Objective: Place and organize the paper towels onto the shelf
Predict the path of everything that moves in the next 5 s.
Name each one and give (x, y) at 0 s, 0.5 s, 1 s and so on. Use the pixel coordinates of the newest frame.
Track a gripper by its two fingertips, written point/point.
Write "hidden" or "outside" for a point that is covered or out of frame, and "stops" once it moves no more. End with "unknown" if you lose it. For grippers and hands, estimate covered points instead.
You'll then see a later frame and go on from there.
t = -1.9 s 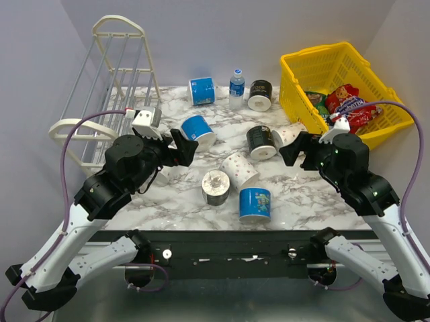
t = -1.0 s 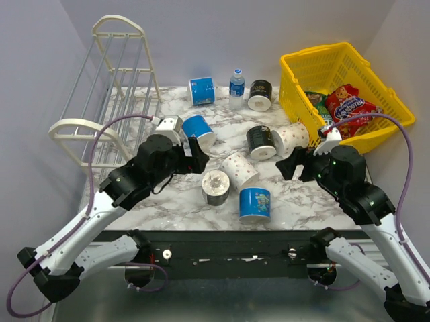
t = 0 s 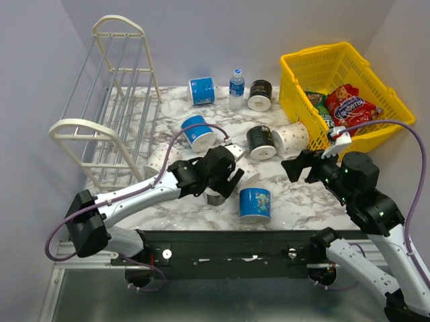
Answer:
black-wrapped paper roll: (216, 187) (216, 187) (216, 187) (218, 187) (209, 148) hidden (111, 60) (109, 60) (110, 58) (108, 58) (106, 59)
robot's left gripper: (215, 175)/(232, 188) (219, 181)/(233, 193) (217, 186)/(227, 194) (221, 185)/(227, 190) (206, 145)/(214, 148) (165, 64)/(175, 66) (122, 56)/(132, 58) (118, 56)/(130, 58) (113, 47)/(127, 49) (102, 40)/(121, 42) (98, 42)/(120, 44)
robot's right gripper: (283, 161)/(305, 157) (287, 160)/(310, 155) (288, 160)/(312, 156) (289, 161)/(311, 156) (279, 169)/(299, 163) (282, 169)/(301, 163) (284, 171)/(304, 164) (284, 169)/(303, 162) (283, 166)/(304, 160) stops

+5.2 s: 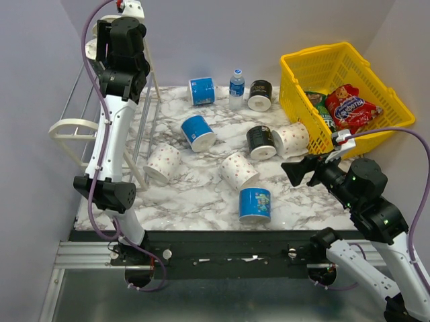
black-wrapped paper roll: (105, 59) (102, 61) (99, 63) (99, 64) (99, 64) (99, 64) (101, 63) (104, 63) (107, 61) (111, 57) (116, 56)
robot's left gripper: (98, 45)/(120, 47) (97, 47)/(123, 50) (82, 57)/(109, 55) (55, 52)/(85, 40) (67, 56)/(93, 47) (76, 56)/(99, 49) (87, 50)/(103, 47) (101, 45)/(114, 45) (99, 43)/(110, 43) (112, 38)/(120, 39) (107, 33)/(129, 36)

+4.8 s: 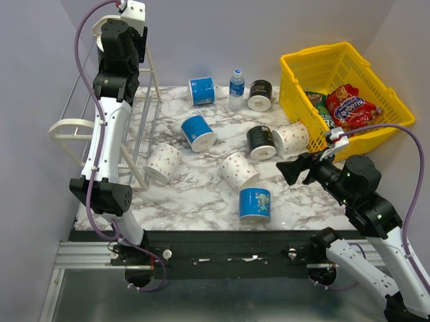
black-wrapped paper roll: (115, 56) (117, 56) (118, 57) (117, 57) (116, 57) (114, 54) (107, 42) (107, 38) stops
robot's left gripper: (116, 39)/(133, 42) (93, 31)/(119, 30) (74, 49)/(99, 37) (89, 51)/(111, 39) (96, 51)/(110, 43) (95, 47)/(105, 41) (84, 36)/(92, 29) (87, 32)/(94, 24) (86, 32)/(93, 24) (83, 32)/(93, 21) (70, 28)/(88, 10)

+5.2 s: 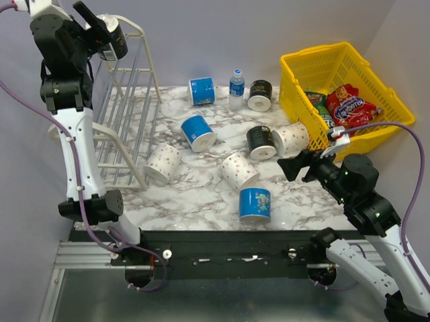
robot's left gripper: (76, 35)/(101, 21) (149, 90)/(177, 93) (212, 131)/(234, 144) (200, 136)/(223, 150) (188, 140)/(211, 154) (187, 141)/(211, 154) (180, 136)/(205, 147) (168, 136)/(195, 145) (169, 139)/(195, 148) (169, 138)/(195, 147) (171, 135)/(197, 144)
robot's right gripper: (279, 159)/(300, 154) (282, 146)/(304, 147) (284, 142)/(307, 140) (265, 157)/(282, 142) (263, 154)/(275, 137) (264, 144)/(271, 135) (263, 110)/(272, 104) (264, 157)/(280, 143) (268, 155)/(282, 141) (267, 145)/(272, 140) (265, 134)/(269, 130)

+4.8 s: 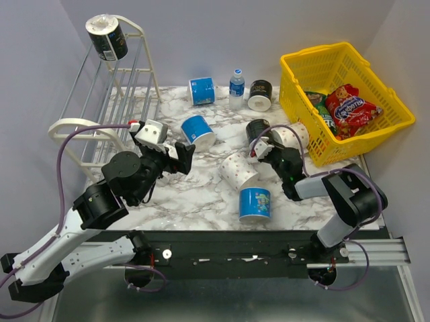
black-wrapped paper roll: (260, 136) (254, 143) (251, 143) (251, 143) (251, 143) (251, 143) (251, 143) (248, 139) (215, 92) (181, 63) (145, 63)
robot's left gripper: (169, 136)/(196, 146) (170, 134)/(197, 143) (190, 122)/(216, 133) (244, 119)/(266, 130) (254, 134)/(273, 144) (252, 138)/(269, 147) (253, 140)/(266, 147) (253, 140)/(258, 143) (238, 99)/(245, 103) (163, 56)/(173, 58) (103, 59)/(114, 59)
robot's right gripper: (265, 142)/(269, 137) (265, 119)/(268, 116) (266, 134)/(286, 129) (301, 148)/(323, 146) (317, 155)/(339, 152) (320, 154)/(342, 152) (322, 155)/(344, 152) (324, 155)/(346, 153) (325, 156)/(347, 153) (327, 160)/(347, 157) (327, 162)/(347, 158)

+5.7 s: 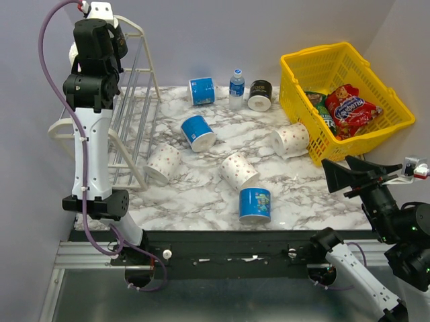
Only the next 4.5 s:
robot's left gripper: (98, 57)/(108, 57) (100, 55)/(110, 55) (101, 55)/(111, 55) (101, 55)/(112, 55) (92, 43)/(111, 42) (93, 50)/(117, 49) (105, 90)/(136, 89) (144, 119)/(169, 127) (146, 122)/(170, 130) (145, 118)/(170, 126)
robot's right gripper: (325, 159)/(347, 155) (322, 156)/(345, 152) (321, 155)/(344, 150) (321, 154)/(345, 150) (321, 153)/(345, 148) (317, 152)/(340, 148) (281, 132)/(305, 129) (258, 106)/(277, 92) (257, 105)/(268, 88) (259, 100)/(267, 84)

